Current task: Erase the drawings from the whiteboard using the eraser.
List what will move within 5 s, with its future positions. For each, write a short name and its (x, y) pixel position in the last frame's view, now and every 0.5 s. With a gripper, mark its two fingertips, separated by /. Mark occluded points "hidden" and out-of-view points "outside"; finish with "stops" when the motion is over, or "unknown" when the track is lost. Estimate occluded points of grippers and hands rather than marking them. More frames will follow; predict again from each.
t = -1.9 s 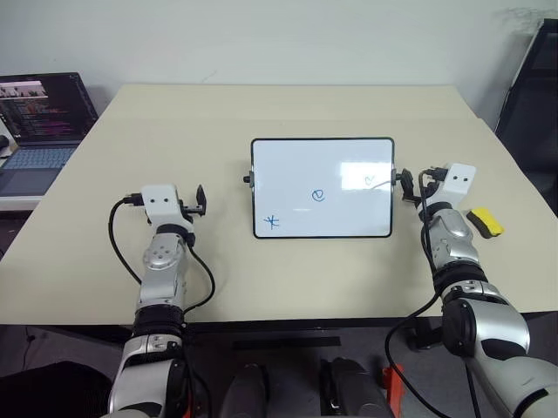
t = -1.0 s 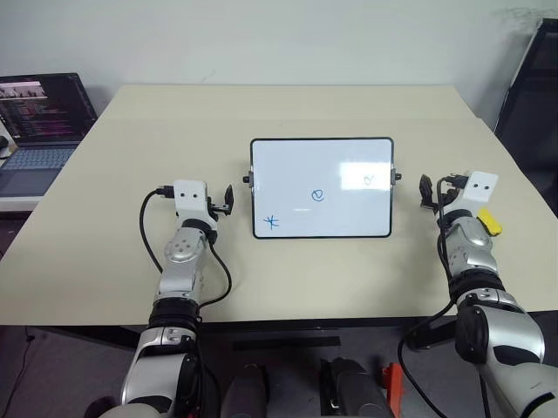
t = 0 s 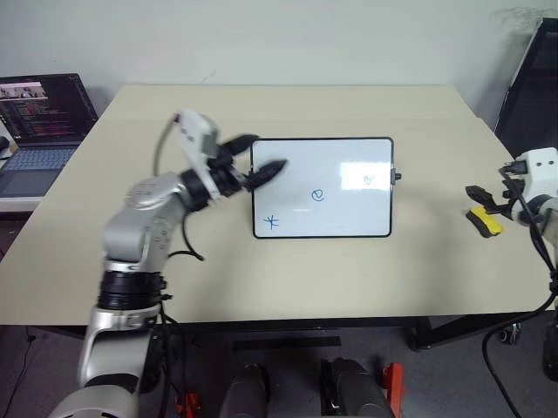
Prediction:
yellow and black eraser: (484, 221) (484, 221) (484, 221) (484, 220) (483, 219) (479, 218) (478, 216) (488, 195) (466, 151) (389, 141) (336, 141)
left gripper: (287, 161)/(259, 137) (388, 230)/(367, 199) (399, 250)/(381, 212) (395, 257)/(379, 218) (391, 262)/(375, 222) (388, 265)/(372, 225) (375, 254)/(358, 216) (333, 232)/(317, 194) (289, 202)/(269, 162) (234, 215)/(208, 181) (220, 224)/(190, 189)
right gripper: (466, 188)/(505, 167) (480, 205)/(514, 198) (465, 212)/(499, 206) (463, 217)/(494, 210) (465, 221)/(491, 215) (471, 223)/(487, 217) (476, 220)/(487, 215) (486, 202)/(497, 196) (465, 161)/(478, 151) (387, 151)/(401, 137) (338, 151)/(348, 134)

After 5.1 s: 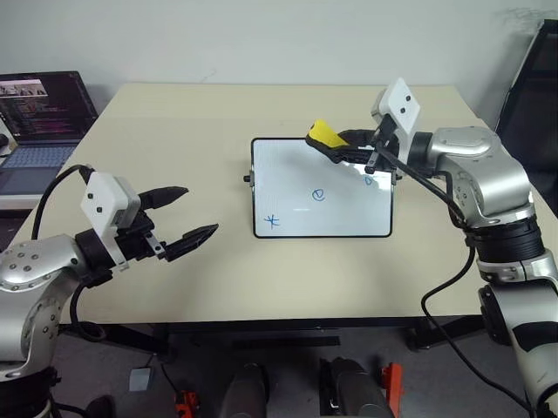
yellow and black eraser: (328, 141) (307, 164) (286, 186) (273, 197) (272, 213) (274, 227) (278, 229) (282, 207) (322, 197) (388, 194) (441, 165)
left gripper: (219, 226)/(189, 190) (222, 232)/(194, 196) (225, 239)/(199, 203) (222, 234)/(196, 199) (222, 234)/(195, 201) (221, 234)/(194, 201) (223, 234)/(197, 200) (224, 228)/(199, 194) (227, 223)/(203, 188) (235, 217)/(210, 180) (248, 215)/(226, 178)
right gripper: (330, 152)/(339, 133) (307, 174)/(313, 155) (285, 196)/(287, 177) (271, 207)/(271, 188) (271, 223)/(269, 204) (274, 237)/(270, 219) (278, 239)/(275, 221) (280, 216)/(280, 197) (321, 206)/(323, 188) (387, 204)/(392, 185) (439, 174)/(448, 158)

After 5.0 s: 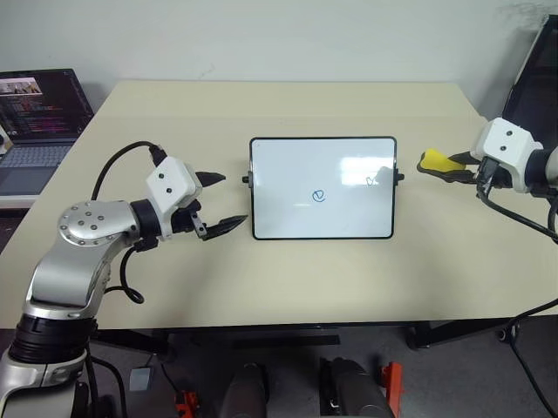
yellow and black eraser: (441, 165) (415, 142) (396, 145) (337, 169) (326, 190) (316, 219) (318, 203) (418, 150) (435, 158) (422, 158) (392, 160)
right gripper: (439, 174)/(448, 158) (415, 153)/(424, 134) (397, 157)/(405, 138) (336, 179)/(342, 163) (324, 200)/(328, 182) (314, 229)/(316, 210) (317, 211)/(321, 194) (418, 160)/(426, 142) (435, 169)/(444, 152) (421, 169)/(430, 152) (391, 170)/(398, 154)

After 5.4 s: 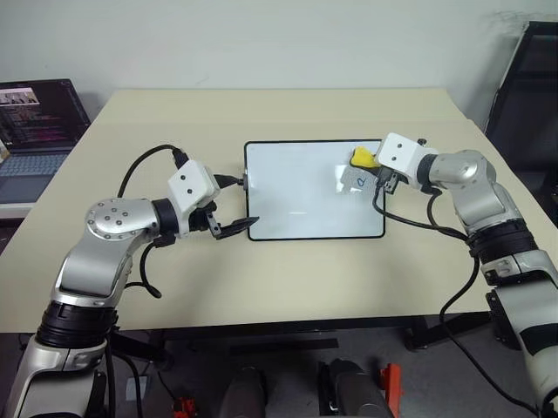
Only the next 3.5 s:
yellow and black eraser: (369, 162) (384, 147) (405, 119) (477, 187) (492, 227) (496, 233) stops
left gripper: (260, 218)/(241, 181) (262, 216)/(242, 179) (265, 212)/(245, 176) (355, 237)/(339, 196) (374, 252)/(360, 211) (322, 238)/(301, 210) (257, 218)/(227, 205) (207, 203)/(169, 202)
right gripper: (366, 171)/(373, 155) (382, 158)/(392, 141) (405, 135)/(418, 116) (474, 196)/(487, 188) (480, 233)/(503, 230) (458, 225)/(486, 223) (432, 210)/(460, 209) (409, 199)/(439, 198)

